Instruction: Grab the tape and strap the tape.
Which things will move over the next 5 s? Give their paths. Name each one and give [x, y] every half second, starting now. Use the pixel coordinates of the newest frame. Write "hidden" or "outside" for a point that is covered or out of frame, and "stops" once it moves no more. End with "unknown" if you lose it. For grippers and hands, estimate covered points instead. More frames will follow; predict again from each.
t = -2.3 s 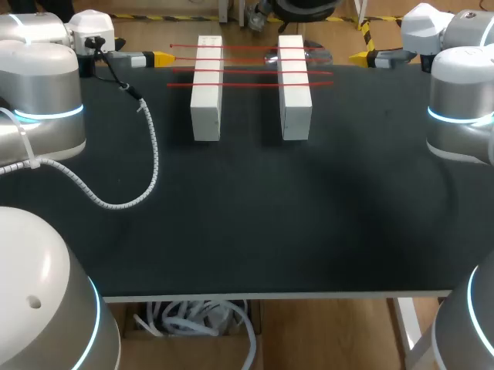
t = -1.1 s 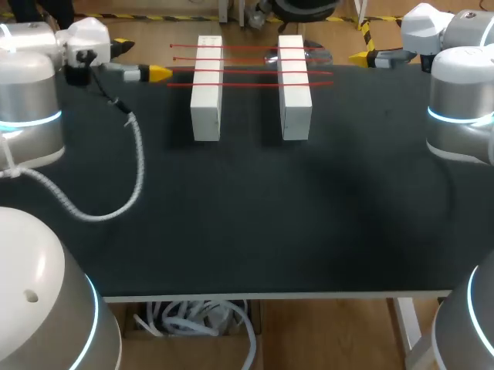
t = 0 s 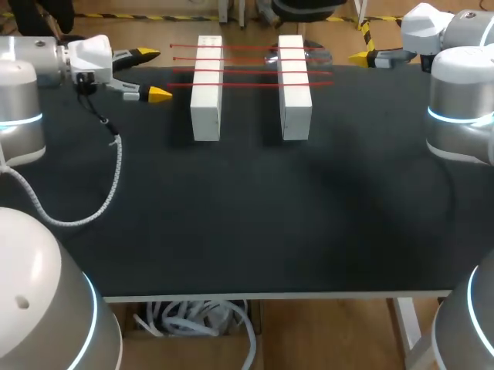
red zip tie: [250, 85] [250, 85] [250, 85] [250, 85] [250, 85] [250, 85] [250, 85] [250, 85] [251, 86] [252, 76] [256, 64]
robot's left gripper: [163, 73] [167, 78] [171, 80] [173, 79] [177, 80] [178, 82] [175, 83] [174, 83] [173, 84] [173, 73] [180, 54]

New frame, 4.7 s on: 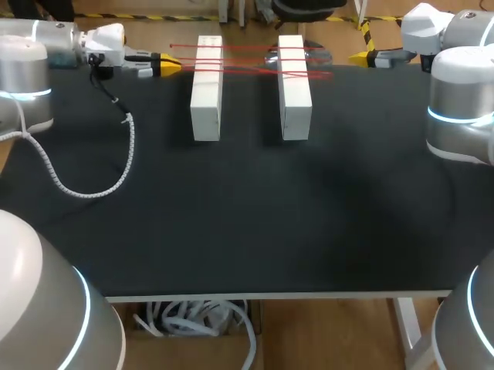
red zip tie: [253, 69] [258, 59] [265, 40] [283, 12] [318, 2] stops
robot's left gripper: [176, 64] [183, 48] [192, 27] [202, 2] outside stops

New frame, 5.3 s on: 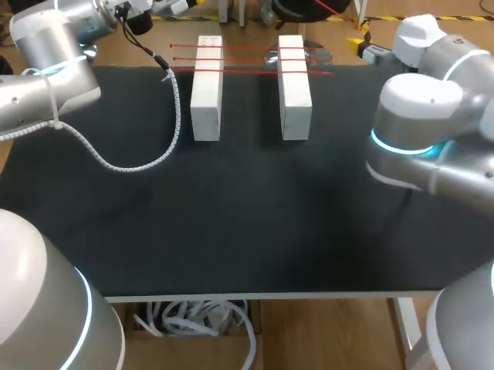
robot's right gripper: [380, 35] [378, 29] [379, 30] [383, 18] [383, 12] [376, 10] [369, 11] [364, 19] [363, 18] [361, 14] [355, 28]

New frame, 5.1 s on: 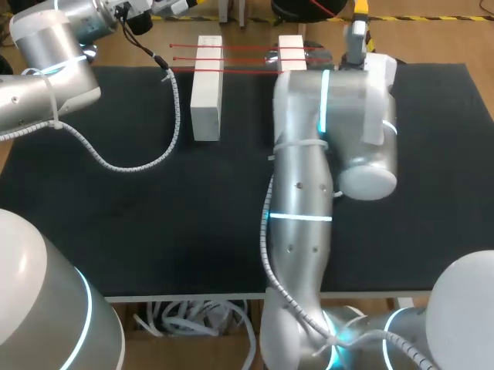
robot's right gripper: [353, 28] [354, 20] [344, 12] [350, 12] [352, 3] [351, 4] [350, 6] [349, 6] [348, 6] [346, 6] [342, 8]

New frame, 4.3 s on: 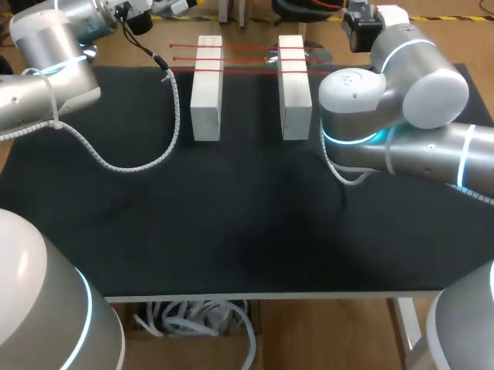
red zip tie: [315, 2] [310, 2] [304, 3] [297, 4] [287, 5] [275, 7] [270, 9] [268, 11] [269, 8] [267, 10] [270, 12]
robot's right gripper: [347, 6] [343, 7] [340, 10] [340, 13] [340, 15] [340, 17] [339, 18] [339, 19] [332, 14] [330, 14] [324, 21]

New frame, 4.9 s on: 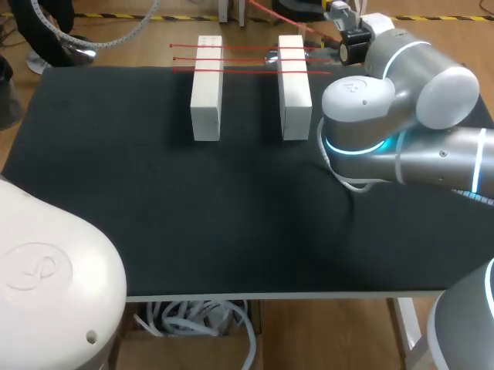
red zip tie: [270, 12] [272, 15] [273, 18] [274, 21] stops
robot's right gripper: [325, 22] [321, 27] [329, 35] [339, 31] [338, 25] [340, 28] [340, 27] [340, 27] [336, 36] [343, 37] [348, 34]

